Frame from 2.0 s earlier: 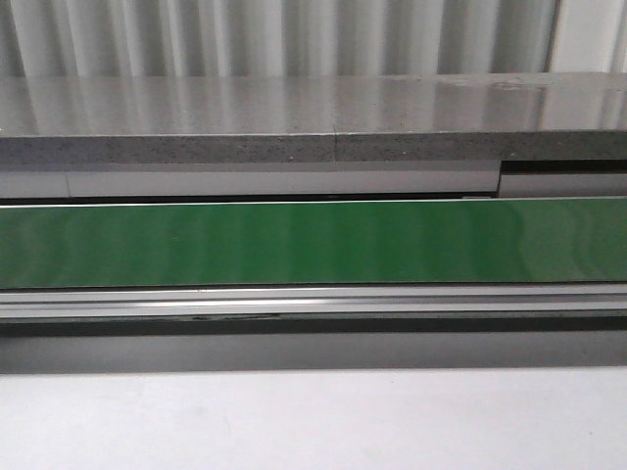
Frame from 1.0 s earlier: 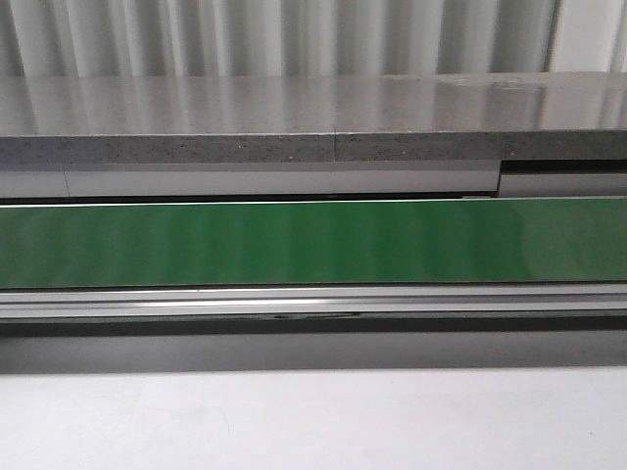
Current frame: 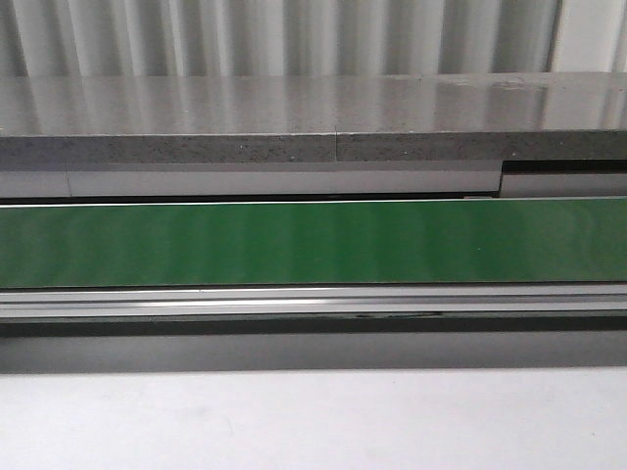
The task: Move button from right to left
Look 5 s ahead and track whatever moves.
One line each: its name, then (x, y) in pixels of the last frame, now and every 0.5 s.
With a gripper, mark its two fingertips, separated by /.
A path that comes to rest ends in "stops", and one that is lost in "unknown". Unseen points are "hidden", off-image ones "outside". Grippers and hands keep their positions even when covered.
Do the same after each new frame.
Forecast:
push button with yellow cap and blue base: hidden hidden hidden hidden hidden hidden hidden hidden hidden (625, 214) (606, 218)

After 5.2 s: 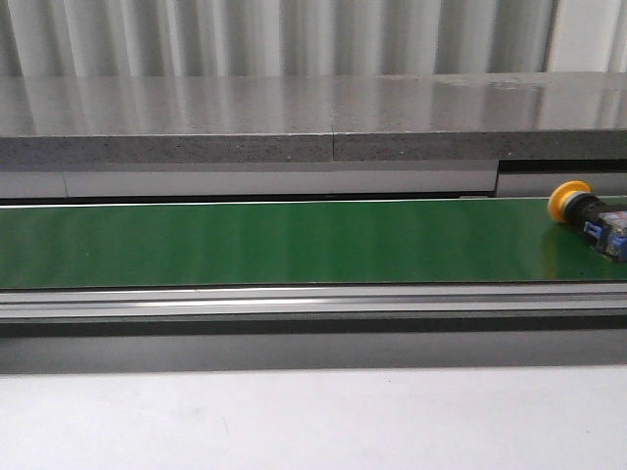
push button with yellow cap and blue base: (596, 220) (565, 221) (529, 222) (493, 223) (456, 223) (420, 224) (384, 225) (348, 226) (313, 226) (279, 226) (271, 226)
robot's left gripper: outside outside outside outside outside outside outside (33, 146)/(125, 132) (246, 194)/(338, 184) (257, 248)/(344, 250) (268, 269)/(313, 272)

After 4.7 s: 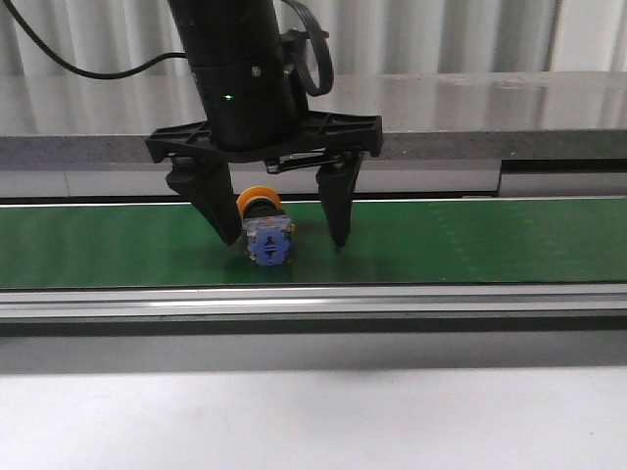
push button with yellow cap and blue base: (265, 226) (275, 225) (221, 119) hidden hidden hidden hidden hidden hidden hidden hidden
robot's left gripper: (254, 267)/(338, 272) (267, 267)/(311, 270) (211, 154)/(252, 156) (18, 144)/(55, 147) outside outside outside outside outside outside outside

